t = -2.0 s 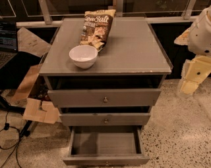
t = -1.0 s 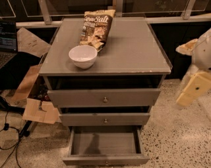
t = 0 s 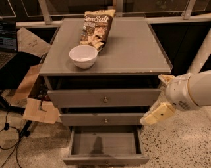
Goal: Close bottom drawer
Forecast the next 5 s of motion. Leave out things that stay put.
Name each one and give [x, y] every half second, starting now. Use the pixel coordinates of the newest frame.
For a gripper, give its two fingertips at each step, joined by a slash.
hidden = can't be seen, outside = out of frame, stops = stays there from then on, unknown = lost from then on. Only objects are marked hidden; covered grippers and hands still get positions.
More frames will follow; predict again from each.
robot gripper with yellow fingers: [159, 76]/[141, 122] [156, 79]/[140, 118] [149, 88]/[141, 108] [146, 96]/[144, 100] [146, 99]/[145, 102] [143, 112]/[142, 115] [140, 125]/[139, 128] [136, 133]/[135, 136] [135, 137]/[134, 140] [134, 143]/[133, 145] [132, 148]/[131, 151]

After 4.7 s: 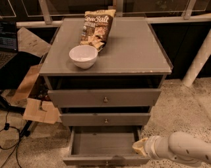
robot gripper with yellow fingers: [133, 145]/[133, 147] [131, 150]/[131, 152] [130, 156]/[129, 158] [129, 160]/[128, 162] [129, 161]/[128, 163] [129, 162]/[128, 164] [129, 162]/[128, 164] [128, 161]/[127, 163] [129, 160]/[128, 162] stops

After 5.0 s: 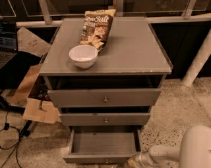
gray wooden drawer: [106, 142] [106, 138] [106, 135] [106, 131] [106, 130] [106, 130] [106, 130] [106, 130] [106, 129] [106, 127] [106, 125]
robot gripper with yellow fingers: [129, 159]/[128, 161] [127, 154]/[126, 156] [125, 148]/[124, 150] [123, 142]/[122, 144] [123, 142]/[122, 144] [125, 146]/[124, 148] [125, 146]/[124, 148] [124, 144]/[123, 146] [123, 141]/[122, 143] [123, 140]/[122, 142] [123, 137]/[122, 139]

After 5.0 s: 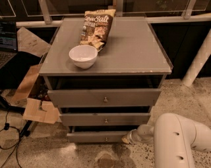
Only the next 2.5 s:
robot gripper with yellow fingers: [123, 137]/[122, 139] [123, 134]/[122, 136] [122, 133]/[121, 135] [123, 133]/[122, 135] [126, 134]/[121, 142] [129, 135]/[119, 149]

